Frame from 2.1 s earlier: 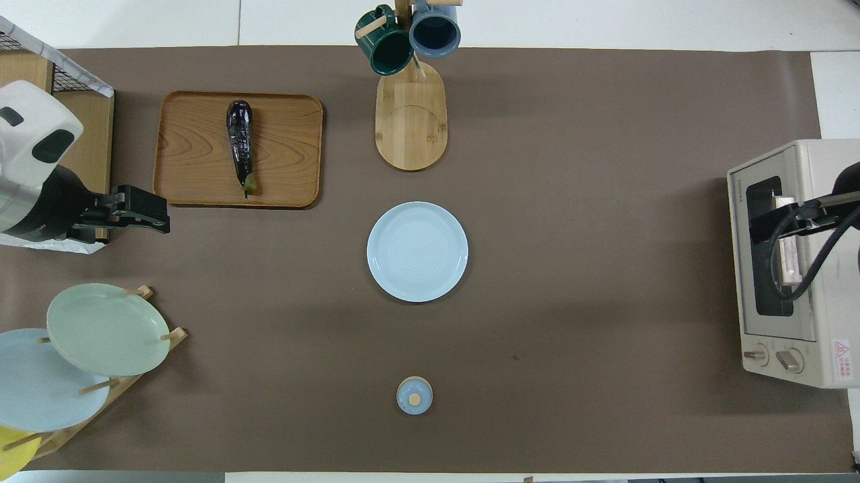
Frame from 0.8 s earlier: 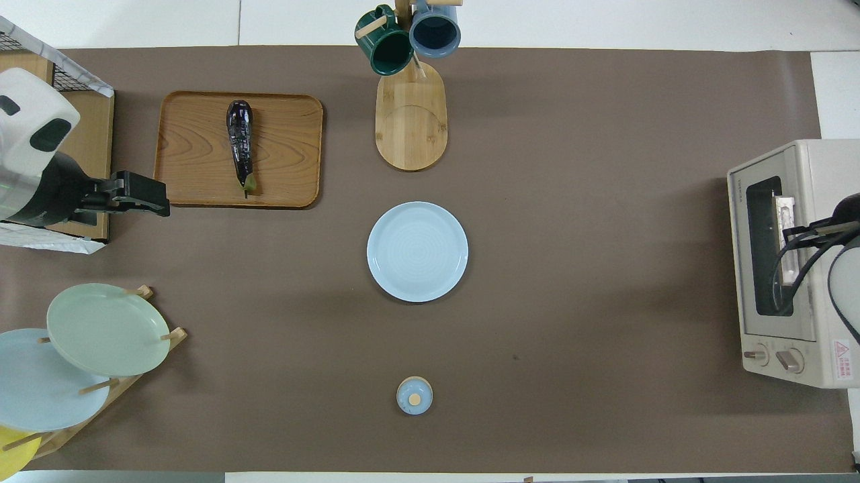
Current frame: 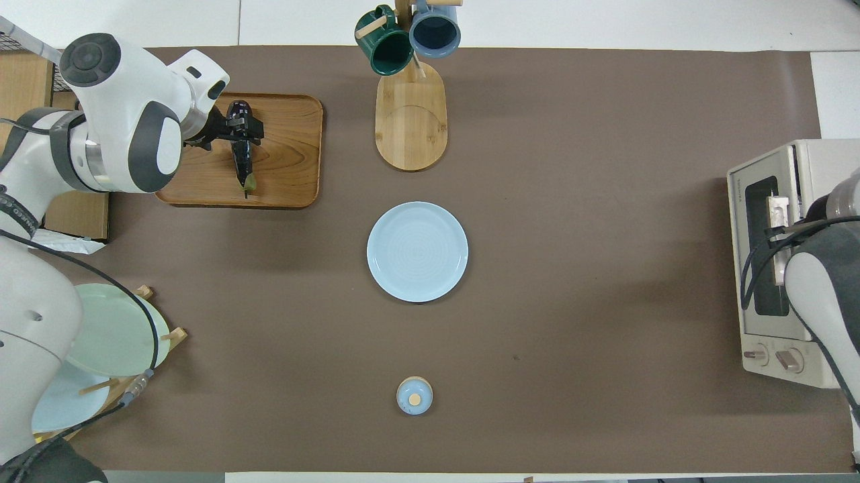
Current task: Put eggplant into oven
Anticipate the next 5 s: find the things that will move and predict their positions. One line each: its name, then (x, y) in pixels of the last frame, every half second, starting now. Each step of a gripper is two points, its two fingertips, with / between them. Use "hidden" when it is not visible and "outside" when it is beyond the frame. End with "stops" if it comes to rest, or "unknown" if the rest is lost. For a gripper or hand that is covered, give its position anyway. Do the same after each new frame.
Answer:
dark purple eggplant: (241, 146) (241, 146) (240, 144) (260, 157) (332, 219) (403, 271) (417, 271) stops
toaster oven door: (770, 244) (726, 246) (705, 250) (698, 252) stops
robot's left gripper: (254, 135)/(208, 141) (255, 133)/(211, 137) (248, 137)/(228, 139) (239, 129)/(218, 134) (336, 198)/(312, 203) (416, 256)/(395, 259) (423, 253)/(403, 257) (418, 233)/(371, 243) (262, 174)/(205, 186) (172, 199)/(109, 205) (154, 215)/(86, 220)
robot's right gripper: (784, 240)/(783, 240) (697, 238)/(697, 238) (655, 241)/(654, 241) (641, 245)/(641, 245) (617, 236)/(614, 237) (653, 225)/(609, 226) (657, 224)/(606, 226) (652, 225)/(600, 228) (535, 222)/(481, 230) (387, 243)/(338, 251) (377, 249)/(342, 257)

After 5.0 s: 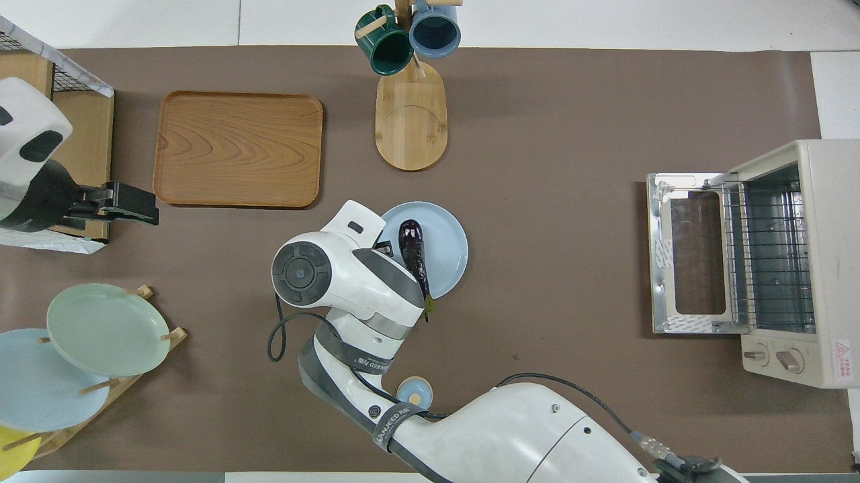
dark purple eggplant: (415, 264) (462, 243) (508, 222) hidden hidden hidden hidden (777, 258) (777, 258) (777, 258) hidden
light blue plate: (418, 251) (459, 234) (500, 218) hidden hidden hidden hidden (769, 252) (769, 252) (769, 252) (777, 251)
robot's left gripper: (150, 215)/(81, 220) (142, 224)/(70, 228) (139, 221)/(67, 225) (130, 219)/(58, 223) (127, 219)/(54, 223) (121, 219)/(48, 220) stops
robot's right gripper: (376, 249)/(345, 256) (370, 256)/(368, 257) (444, 224)/(443, 224) (598, 236)/(597, 236) (694, 252)/(693, 252) (724, 257)/(717, 259) (722, 244)/(701, 250) (647, 233)/(647, 233) (625, 252)/(625, 252) (642, 252)/(642, 252) (660, 238)/(660, 238)

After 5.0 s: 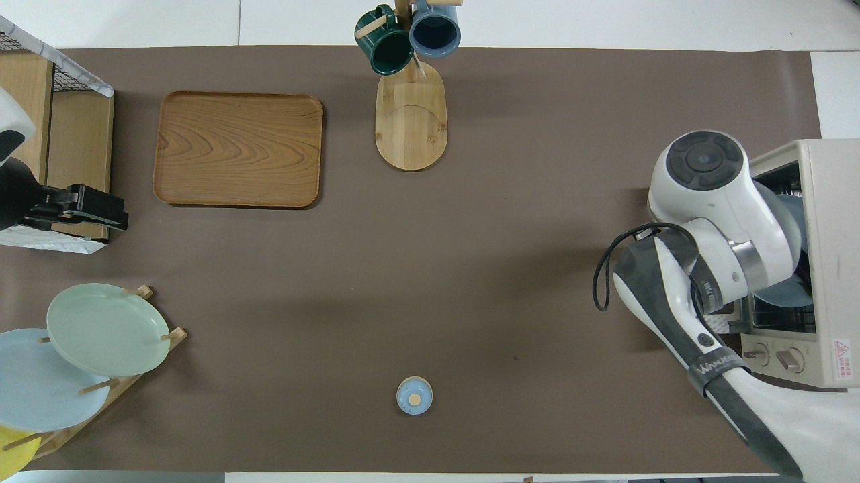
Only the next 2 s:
toaster oven door: (714, 248) (773, 244) stops
robot's right gripper: (668, 233)/(668, 233) (791, 214)/(790, 215) (784, 214)/(766, 219) (802, 220)/(744, 229) (810, 225)/(741, 234)

